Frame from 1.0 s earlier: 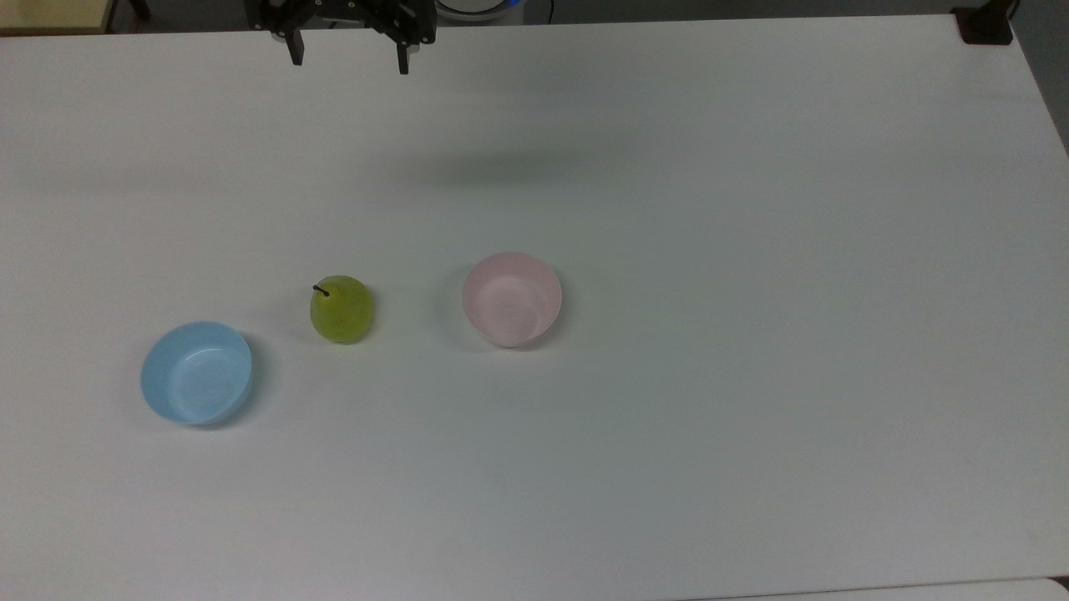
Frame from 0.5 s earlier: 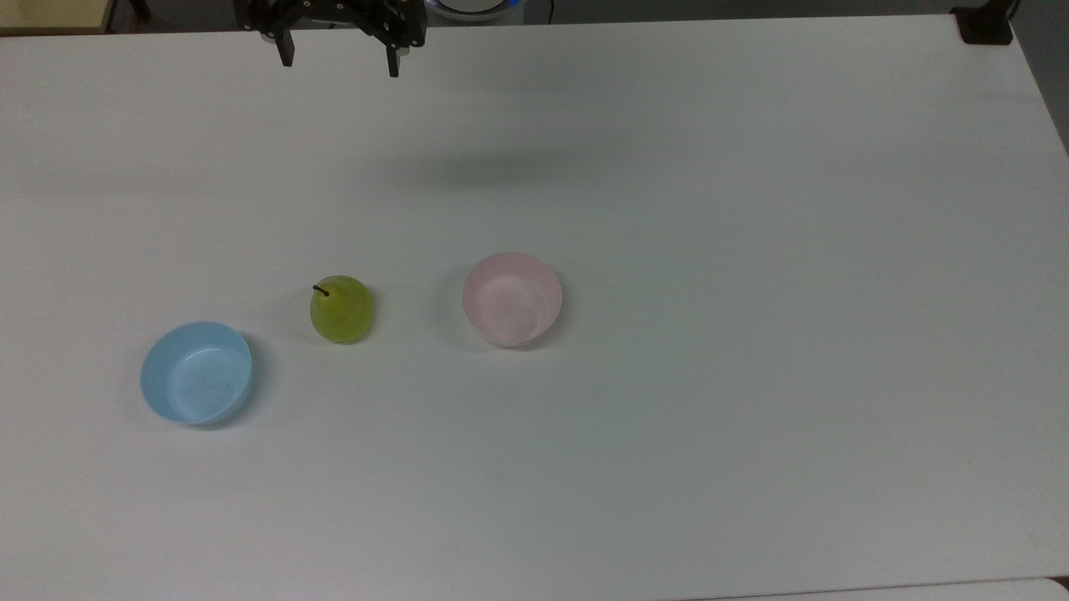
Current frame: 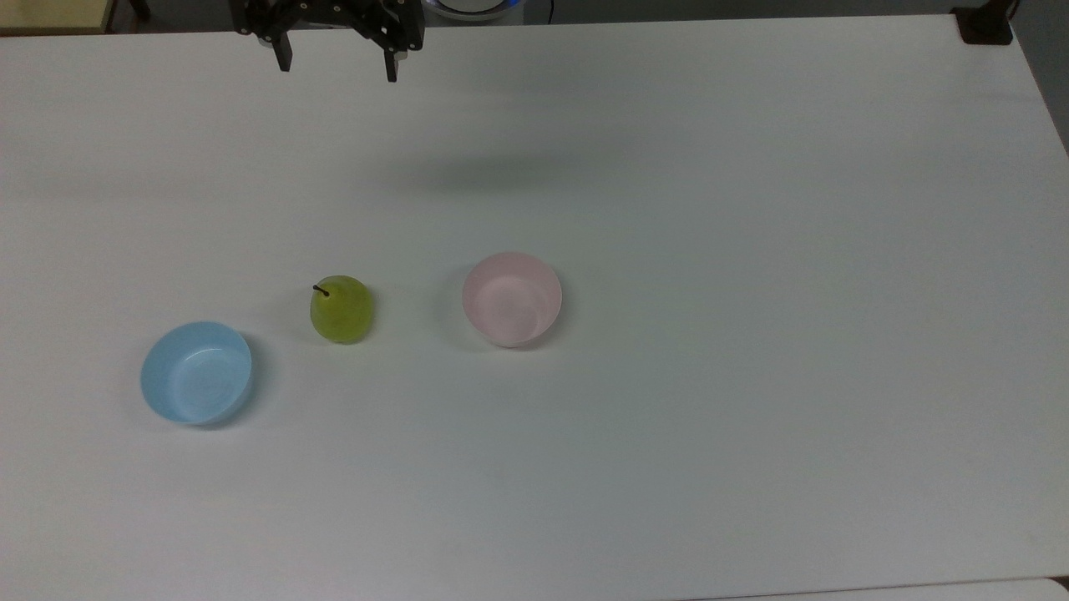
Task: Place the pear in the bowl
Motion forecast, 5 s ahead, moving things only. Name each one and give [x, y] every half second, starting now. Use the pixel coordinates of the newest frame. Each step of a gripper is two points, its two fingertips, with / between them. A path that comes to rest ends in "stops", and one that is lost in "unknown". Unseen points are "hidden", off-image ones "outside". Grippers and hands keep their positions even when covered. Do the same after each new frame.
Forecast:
green pear: [342, 311] [342, 311] [342, 311] [342, 311] [342, 311] [341, 312] [333, 296] [331, 246] [404, 223] [483, 253] [509, 292]
gripper: [293, 64]/[389, 74] [265, 116]/[360, 127] [280, 225]/[366, 235] [299, 274]/[379, 280] [307, 299]/[383, 296] [309, 315]/[372, 311] [309, 312]/[365, 310] [287, 238]/[350, 236] [377, 221]/[441, 223] [460, 250]/[520, 255] [487, 290]/[542, 294]

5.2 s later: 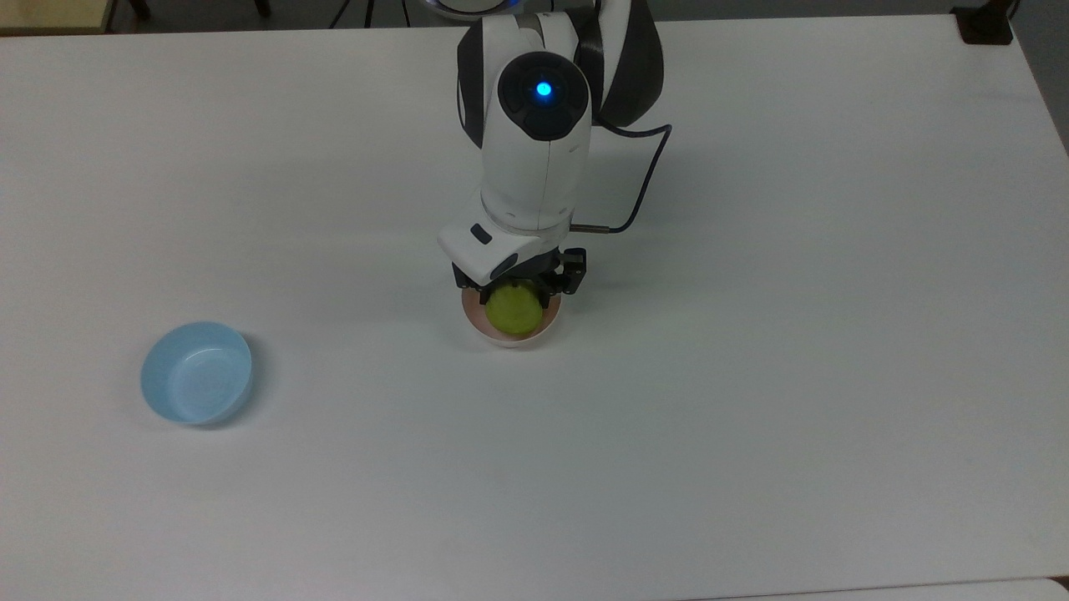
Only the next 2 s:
gripper: [489, 302]/[544, 306] [484, 302]/[549, 306] [471, 273]/[549, 280] [407, 165]/[494, 170] [348, 63]/[440, 71]

